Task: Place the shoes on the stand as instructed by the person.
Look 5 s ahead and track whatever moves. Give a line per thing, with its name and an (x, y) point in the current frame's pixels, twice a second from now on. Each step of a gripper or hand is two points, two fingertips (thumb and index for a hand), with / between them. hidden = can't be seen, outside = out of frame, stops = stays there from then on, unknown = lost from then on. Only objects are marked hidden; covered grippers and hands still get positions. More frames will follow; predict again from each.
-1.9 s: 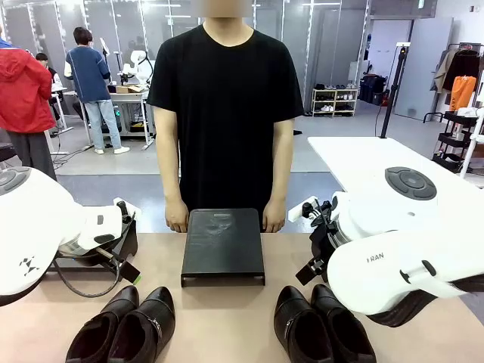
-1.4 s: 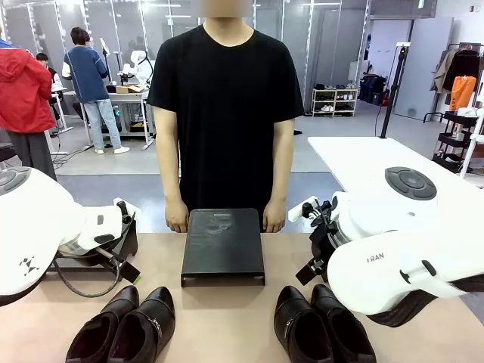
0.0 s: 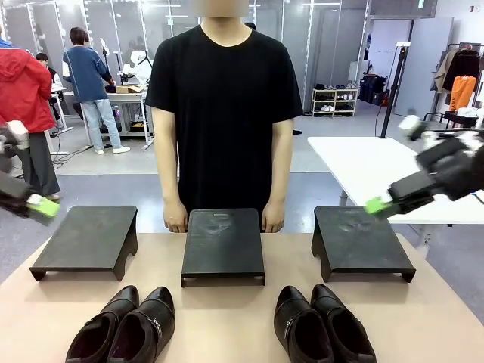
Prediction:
hand on the left: (186, 226)/(181, 231) (185, 226)/(181, 232) (185, 227)/(180, 232) (185, 227)/(180, 232) (187, 227)/(183, 232) (192, 226)/(188, 232) (199, 225)/(194, 232) (180, 231)/(175, 237) (179, 230)/(174, 237) (188, 228)/(183, 236) (202, 226)/(196, 233)
hand on the right: (263, 228)/(268, 232) (263, 229)/(267, 232) (263, 229)/(267, 233) (263, 229)/(268, 233) (262, 223)/(266, 228) (272, 206)/(277, 214) (303, 181)/(317, 192) (299, 175)/(317, 185) (298, 178)/(316, 189) (301, 179)/(317, 191) (308, 178)/(323, 190)
robot's left gripper: (59, 215)/(56, 223) outside outside outside stops
robot's right gripper: (372, 218)/(363, 210) (462, 225)/(472, 200) outside outside outside outside outside outside outside outside outside

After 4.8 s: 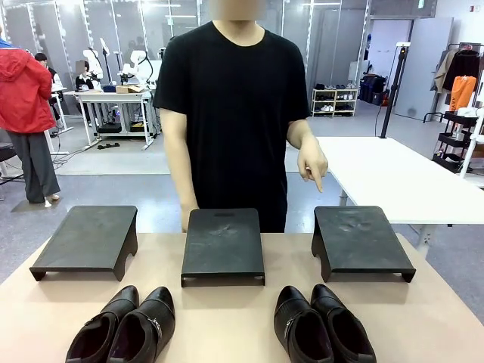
hand on the left: (198, 226)/(192, 233) (208, 225)/(202, 232) (213, 223)/(207, 231) (200, 225)/(195, 231) (188, 227)/(183, 232) (187, 228)/(181, 233) (189, 227)/(185, 232) stops
robot's right gripper: outside (475, 244)/(449, 220) (424, 275)/(382, 257) (393, 306)/(346, 293) (371, 316)/(324, 307) (363, 325)/(316, 315) (354, 325)/(308, 318) (350, 335)/(305, 329) (345, 347)/(300, 343) (329, 352)/(315, 351) (328, 350)/(319, 349)

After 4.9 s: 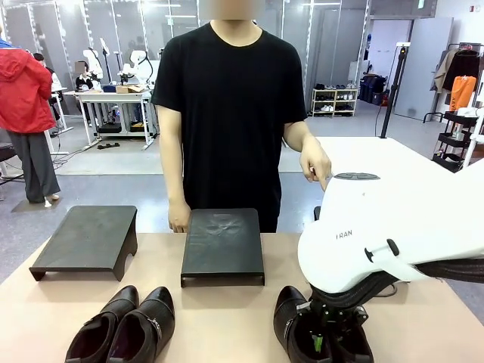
black leather shoe: (304, 330) (305, 329) (314, 310) (329, 288) (352, 266) (350, 237) (344, 221) (343, 216) (345, 212) (345, 217) (345, 217)
black leather shoe: (342, 328) (341, 327) (355, 308) (372, 286) (394, 264) (388, 237) (378, 220) (374, 215) (377, 213) (376, 219) (375, 219)
hand on the left: (190, 226)/(185, 231) (191, 226)/(186, 231) (190, 226)/(186, 231) (189, 226)/(185, 231) (190, 226)/(185, 231) (192, 226)/(188, 231) (195, 225)/(191, 231) (197, 225)/(192, 231) (204, 225)/(198, 231) (214, 224)/(208, 231) (206, 225)/(200, 232)
hand on the right: (310, 181)/(326, 192) (309, 180)/(324, 191) (309, 180)/(324, 191) (309, 179)/(325, 191) (308, 177)/(325, 189) (307, 171)/(323, 182) (308, 167)/(324, 177) (311, 166)/(328, 175) (313, 166)/(331, 175) (305, 167)/(316, 176) (296, 216)/(299, 220)
robot's right gripper: (325, 350)/(320, 350) (326, 349)/(322, 348) (333, 327)/(329, 326) (352, 292)/(347, 292) (380, 271)/(375, 271) (373, 239)/(368, 239) (362, 223)/(359, 223) (362, 221)/(358, 221) (364, 219)/(361, 219) (363, 224)/(360, 224) (363, 224)/(359, 224)

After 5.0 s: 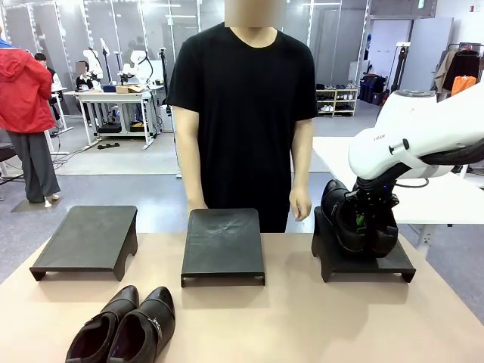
black leather shoe: (345, 217) (345, 223) (344, 228) stops
black leather shoe: (375, 219) (375, 224) (374, 229) stops
hand on the left: (206, 225)/(200, 232) (191, 228)/(186, 234) (184, 229)/(178, 236) (185, 229)/(180, 236) (188, 229)/(183, 235) (190, 228)/(186, 234) (193, 227)/(188, 233) (196, 227)/(190, 233) stops
hand on the right: (296, 216)/(299, 220) (291, 222)/(296, 225) (279, 227)/(284, 232) (275, 228)/(281, 232) (274, 227)/(280, 230) (275, 228)/(280, 231) (277, 229)/(282, 232) (280, 228)/(286, 232) (280, 227)/(286, 231) (277, 228)/(283, 231) (274, 229)/(280, 232)
robot's right gripper: (363, 224)/(359, 224) (362, 229)/(359, 229) (361, 236)/(358, 236) (372, 235)/(349, 233) (379, 233)/(349, 230) (383, 234)/(349, 231) (383, 234)/(349, 231) (383, 234)/(349, 231) (387, 214)/(352, 207) (417, 225)/(383, 206) (469, 254)/(454, 216)

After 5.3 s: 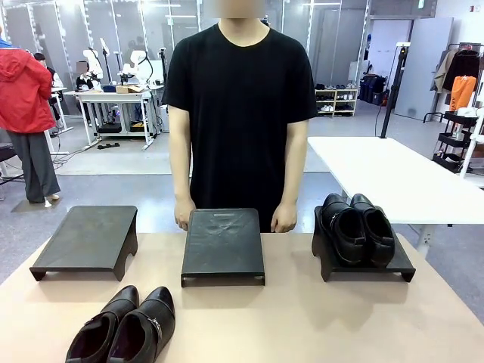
hand on the left: (194, 223)/(187, 230) (192, 223)/(186, 230) (190, 206)/(188, 213) (169, 141)/(166, 148) (181, 164)/(184, 177) (191, 182)/(198, 199) (196, 180)/(200, 196) (200, 178)/(201, 194) (203, 174)/(203, 191) (206, 170)/(204, 188) (204, 168)/(203, 187)
hand on the right: (272, 229)/(278, 232) (271, 230)/(277, 233) (270, 230)/(275, 233) (261, 229)/(267, 233) (262, 226)/(268, 229) (264, 224)/(270, 226) (269, 226)/(275, 229) (275, 228)/(281, 232) (279, 229)/(285, 233) (283, 230)/(289, 233) (278, 231)/(284, 234)
robot's left gripper: outside outside outside outside outside outside outside outside outside outside (33, 272)/(26, 273)

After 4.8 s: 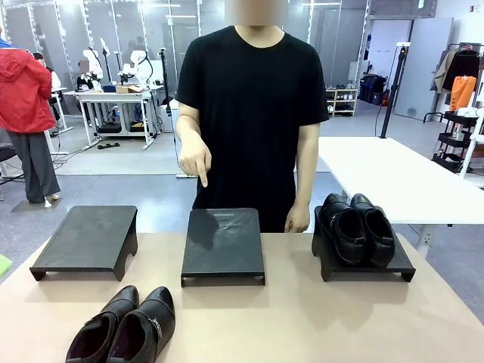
hand on the left: (207, 168)/(205, 187) (200, 168)/(200, 187) (196, 170)/(196, 188) (195, 170)/(196, 189) (195, 172)/(196, 191) (196, 172)/(197, 191) (197, 173)/(198, 191) stops
hand on the right: (286, 231)/(292, 234) (270, 231)/(276, 234) (265, 231)/(270, 234) stops
robot's left gripper: (3, 272)/(3, 274) (65, 280)/(52, 281) (78, 283)/(61, 283) (78, 283)/(61, 283) (105, 293)/(74, 295) (124, 308)/(83, 309) (130, 311)/(86, 313) (133, 329)/(89, 329) (130, 343)/(86, 343) (129, 348)/(91, 348) (120, 355)/(93, 355)

